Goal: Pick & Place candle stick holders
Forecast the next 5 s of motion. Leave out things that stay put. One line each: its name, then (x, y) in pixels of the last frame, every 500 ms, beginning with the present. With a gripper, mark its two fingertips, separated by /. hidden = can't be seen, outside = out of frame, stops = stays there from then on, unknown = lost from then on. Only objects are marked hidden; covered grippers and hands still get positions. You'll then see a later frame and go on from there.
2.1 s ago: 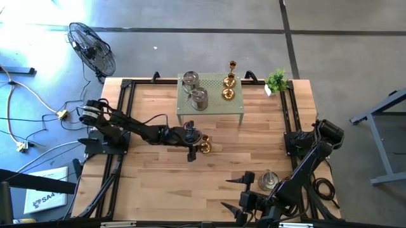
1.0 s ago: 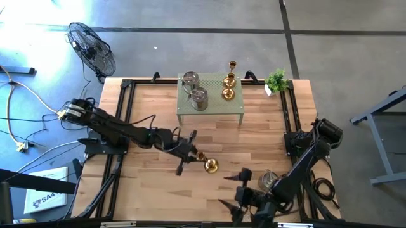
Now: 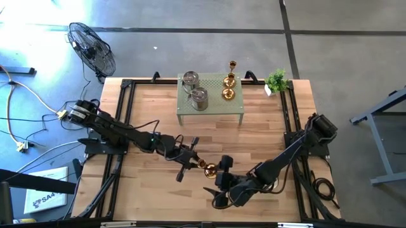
gold candlestick holder: (208, 168) (208, 168) (208, 168) (208, 168) (209, 169) (214, 173) (224, 170) (235, 151) (239, 125) (230, 115) (229, 106)
robot's left gripper: (208, 168)/(208, 168) (208, 168)/(208, 168) (208, 168)/(208, 169) (208, 168)/(208, 169) (210, 165)/(207, 171) (210, 162)/(205, 175) (210, 159)/(206, 172) (204, 161)/(201, 173) stops
robot's right gripper: (203, 187)/(206, 169) (207, 191)/(209, 175) (204, 174)/(209, 159) (205, 170)/(208, 162) (207, 169)/(207, 169) (209, 171)/(209, 171) (224, 174)/(224, 174) (237, 152)/(237, 152) (238, 120)/(238, 120) (221, 112)/(221, 112) (231, 103)/(231, 103)

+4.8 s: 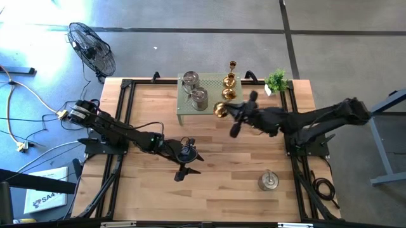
gold candlestick holder: (225, 109) (233, 103) (231, 102) (230, 100) stops
robot's right gripper: (222, 105)/(222, 105) (231, 101)/(231, 101) (227, 98)/(227, 98) (228, 99)/(228, 99) (225, 97)/(225, 97) (225, 100)/(226, 97) (222, 104)/(226, 97) (226, 103)/(232, 96) (231, 132)/(234, 122) (233, 147)/(235, 137) (230, 151)/(234, 142)

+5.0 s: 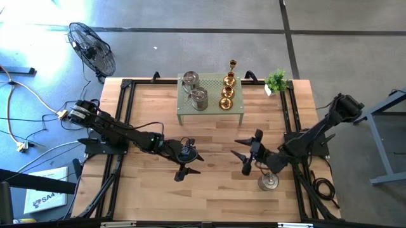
robot's right gripper: (230, 151)/(234, 142) (233, 160)/(238, 142) (236, 163)/(242, 145) (261, 186)/(258, 166) (267, 189)/(266, 172) (272, 186)/(277, 170) (270, 188)/(277, 171) (268, 186)/(275, 169) (269, 187)/(276, 171) (266, 189)/(273, 174) (267, 182)/(274, 167)

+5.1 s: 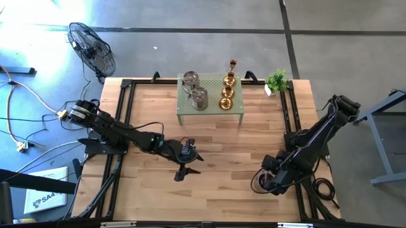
silver metal cup: (268, 181) (268, 181) (266, 182) (265, 182) (265, 184) (266, 185) (267, 183) (265, 182) (255, 182) (250, 182) (247, 181)
robot's left gripper: (203, 161)/(200, 173) (203, 161)/(200, 173) (203, 161)/(200, 173) (203, 161)/(200, 173) (203, 161)/(200, 173) (203, 161)/(200, 173) (203, 161)/(200, 173) (203, 161)/(200, 173) (203, 161)/(200, 173) (203, 161)/(201, 173) (198, 147)/(201, 163)
robot's right gripper: (267, 182)/(274, 167) (264, 188)/(269, 172) (264, 191)/(269, 175) (262, 188)/(267, 172) (260, 191)/(264, 174) (263, 194)/(268, 177) (266, 190)/(273, 175) (262, 188)/(269, 175) (254, 189)/(259, 176) (247, 188)/(251, 174) (245, 189)/(249, 175)

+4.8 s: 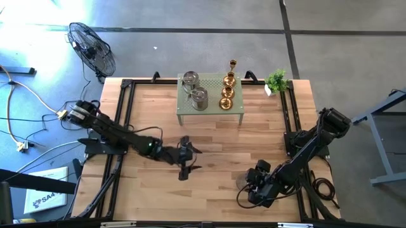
silver metal cup: (247, 181) (247, 181) (244, 181) (237, 179) (229, 176) (223, 174) (219, 173) (218, 172) (219, 174) stops
robot's left gripper: (202, 153)/(202, 167) (199, 153)/(199, 171) (200, 156)/(200, 175) (201, 157)/(203, 175) (202, 159)/(204, 177) (208, 159)/(206, 178) (208, 165)/(204, 183) (209, 164)/(206, 182) (219, 169)/(217, 188) (221, 171)/(219, 189) (222, 172)/(220, 189)
robot's right gripper: (246, 189)/(250, 175) (245, 189)/(249, 175) (244, 189)/(248, 175) (234, 187)/(237, 172) (231, 182)/(234, 166) (225, 183)/(228, 167) (220, 183)/(223, 166) (219, 181)/(221, 164) (219, 183)/(221, 166) stops

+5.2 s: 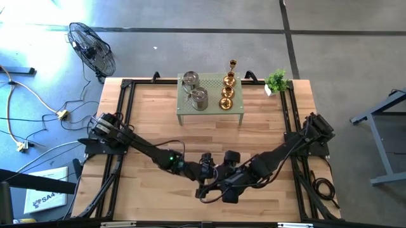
silver metal cup: (221, 176) (222, 178) (219, 175) (200, 150) (184, 131) (170, 115) (174, 106) (181, 103) (183, 101) (181, 102) (177, 104)
robot's left gripper: (221, 172)/(219, 189) (221, 174)/(218, 191) (220, 171)/(218, 189) (201, 142)/(205, 161) (170, 116)/(182, 129) (161, 111)/(174, 120) (165, 104)/(178, 113) (170, 99)/(182, 109) (174, 97)/(186, 107) (174, 100)/(187, 110) (167, 100)/(180, 109)
robot's right gripper: (218, 186)/(220, 167) (218, 190)/(217, 168) (238, 209)/(238, 184) (251, 226)/(249, 202) outside/(249, 205) outside/(248, 205) (244, 225)/(242, 201) outside/(236, 212) outside/(235, 213) stops

